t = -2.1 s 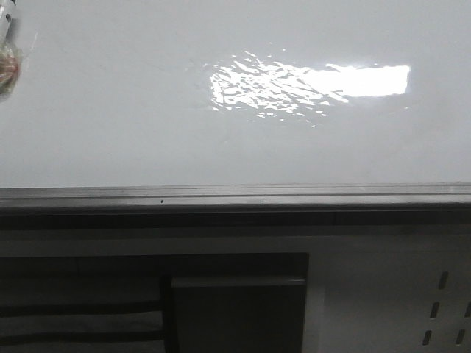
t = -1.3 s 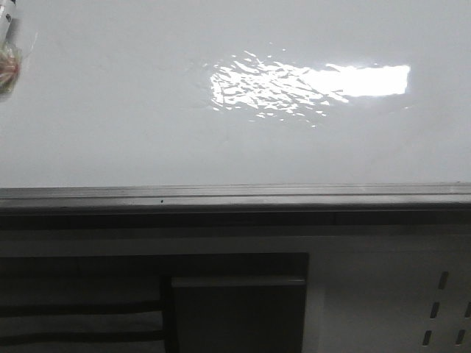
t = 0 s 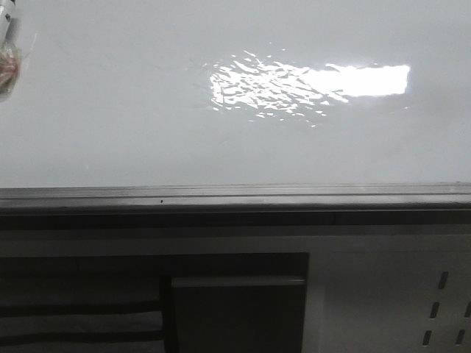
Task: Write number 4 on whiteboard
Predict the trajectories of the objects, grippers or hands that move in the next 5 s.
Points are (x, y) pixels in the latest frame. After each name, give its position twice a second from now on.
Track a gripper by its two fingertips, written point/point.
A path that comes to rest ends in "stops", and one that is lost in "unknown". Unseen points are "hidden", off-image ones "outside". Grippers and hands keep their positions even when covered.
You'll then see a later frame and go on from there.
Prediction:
whiteboard marker wrapped in tape: (5, 53) (5, 53) (5, 53) (5, 53) (7, 50) (9, 46) (51, 25) (153, 19) (212, 14) (272, 8) (331, 3)
left gripper: outside outside outside outside outside outside (42, 51)/(33, 24) (116, 62)/(112, 31) outside outside outside

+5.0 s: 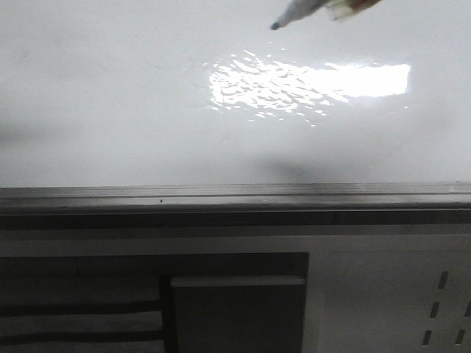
whiteboard marker wrapped in tape: (331, 3) (358, 10) (300, 10) (265, 62) (328, 85) (287, 108) (241, 4) (265, 2) (259, 3) (256, 5) hidden
left gripper: outside outside outside outside outside outside outside (251, 30)/(247, 5) (260, 29)/(258, 4) (214, 26)/(210, 5) (47, 7)/(32, 1)
right gripper: outside outside outside (276, 65)/(297, 68) (345, 69)/(369, 72) (303, 94)/(325, 96) outside outside outside outside outside

